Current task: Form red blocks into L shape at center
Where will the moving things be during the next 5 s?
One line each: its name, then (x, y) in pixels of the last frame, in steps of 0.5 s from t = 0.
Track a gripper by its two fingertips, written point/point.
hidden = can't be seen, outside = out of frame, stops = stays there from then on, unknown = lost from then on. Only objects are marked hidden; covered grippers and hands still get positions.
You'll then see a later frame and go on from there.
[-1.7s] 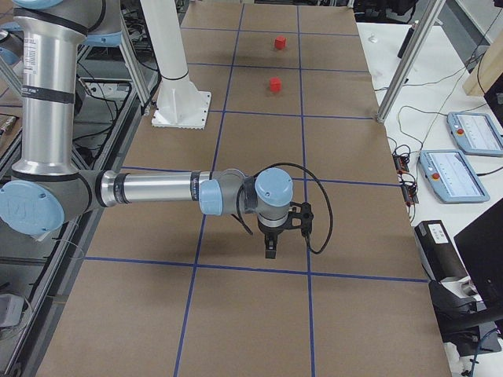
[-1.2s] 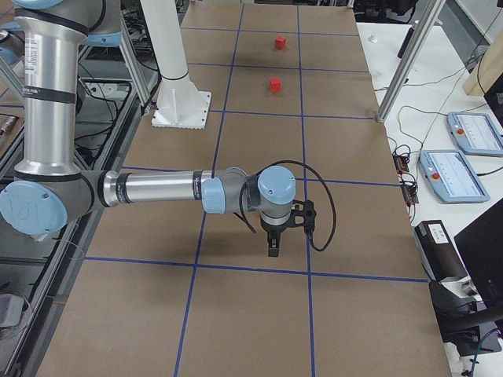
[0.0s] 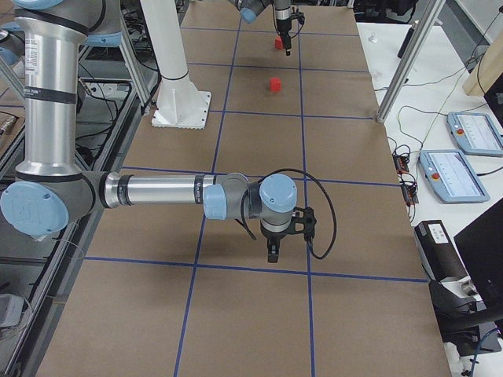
red cube block: (275, 84) (275, 84) (275, 84) (275, 84) (275, 84) (282, 88) (290, 98) (298, 108) stops
robot's left gripper: (285, 47)/(288, 54) (280, 66)/(284, 73) (277, 77)/(280, 86) (276, 79)/(279, 87) (278, 81)/(280, 87) (289, 86)/(290, 92) (302, 100)/(302, 107) (301, 103)/(301, 110) (300, 105)/(300, 112) stops

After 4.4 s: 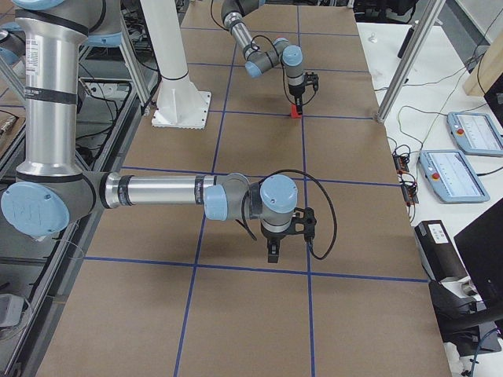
robot's left gripper: (300, 107)/(300, 114) (300, 107)/(300, 114) (300, 103)/(300, 115) (307, 96)/(308, 107) (312, 74)/(313, 84) (314, 49)/(313, 58) stops
robot's right gripper: (273, 228)/(272, 255) (273, 228)/(273, 255) (274, 226)/(274, 253) (284, 204)/(289, 228) (288, 187)/(291, 209) (273, 184)/(282, 204) (264, 192)/(276, 209) (263, 192)/(277, 208) (264, 195)/(278, 209) (263, 199)/(277, 214) (262, 201)/(276, 215)

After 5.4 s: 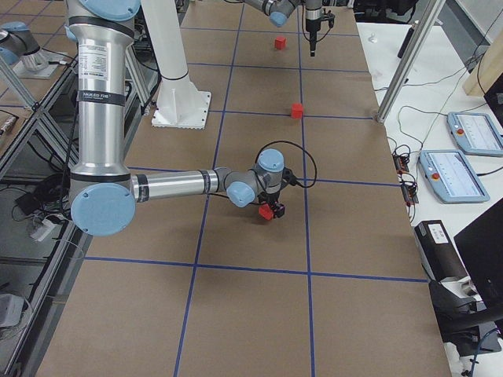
red cube block: (266, 210) (266, 210) (267, 210) (272, 186) (277, 158) (281, 133) (275, 119) (270, 104) (274, 106) (279, 107) (282, 108)
robot's right gripper: (262, 202)/(275, 216) (260, 202)/(274, 215) (264, 203)/(273, 212) (276, 187)/(284, 197) (289, 158)/(294, 169) (279, 123)/(283, 132) (266, 107)/(269, 115) (269, 101)/(270, 108) (274, 101)/(274, 109) (279, 103)/(279, 111) (282, 105)/(282, 112)

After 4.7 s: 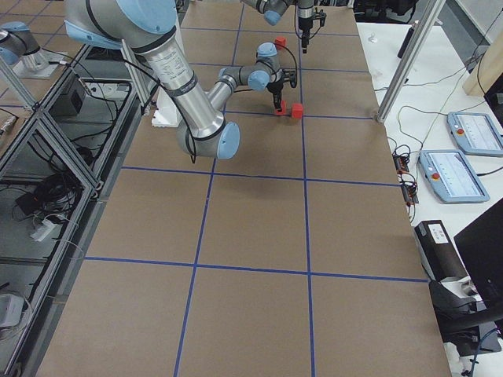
red cube block: (281, 108) (283, 109) (285, 110) (286, 111) (288, 111) stops
robot's right gripper: (280, 104)/(280, 111) (284, 106)/(284, 113) (286, 107)/(286, 114) (287, 107)/(287, 114) (287, 107)/(287, 114) (288, 107)/(288, 114) (290, 106)/(290, 113) stops

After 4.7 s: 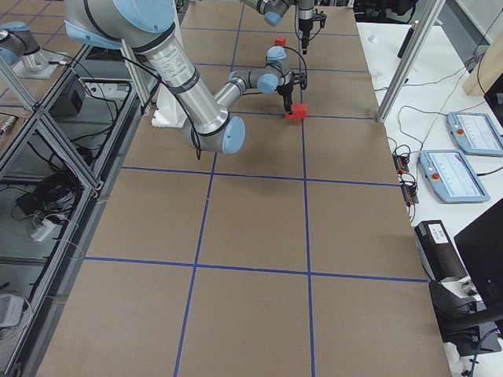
robot's left gripper: (307, 46)/(304, 54) (307, 46)/(304, 54) (307, 44)/(305, 52) (302, 38)/(298, 45) (292, 27)/(287, 33) (292, 27)/(289, 33) (291, 31)/(286, 36) (290, 30)/(284, 36) (290, 23)/(285, 30) (289, 26)/(286, 32) (287, 31)/(284, 37)
robot's right gripper: (291, 105)/(291, 114) (294, 100)/(295, 111) (300, 95)/(301, 108) (308, 103)/(310, 117) (308, 111)/(311, 126) (307, 115)/(309, 129) (306, 117)/(308, 131) (305, 119)/(307, 133) stops

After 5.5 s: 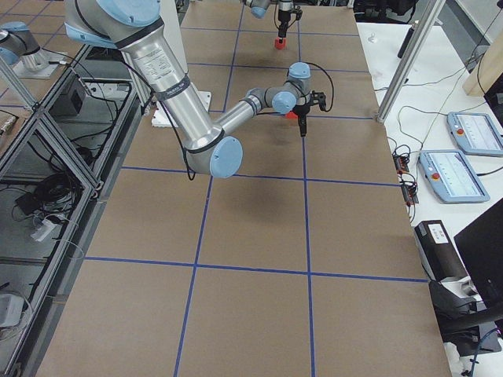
robot's left gripper: (284, 37)/(280, 43) (284, 37)/(280, 43) (290, 31)/(285, 37) (292, 30)/(286, 37) (290, 33)/(284, 41) (287, 37)/(281, 44) (286, 39)/(279, 47) (285, 40)/(279, 47) (282, 40)/(279, 44) (283, 35)/(281, 40) (286, 37)/(288, 42)

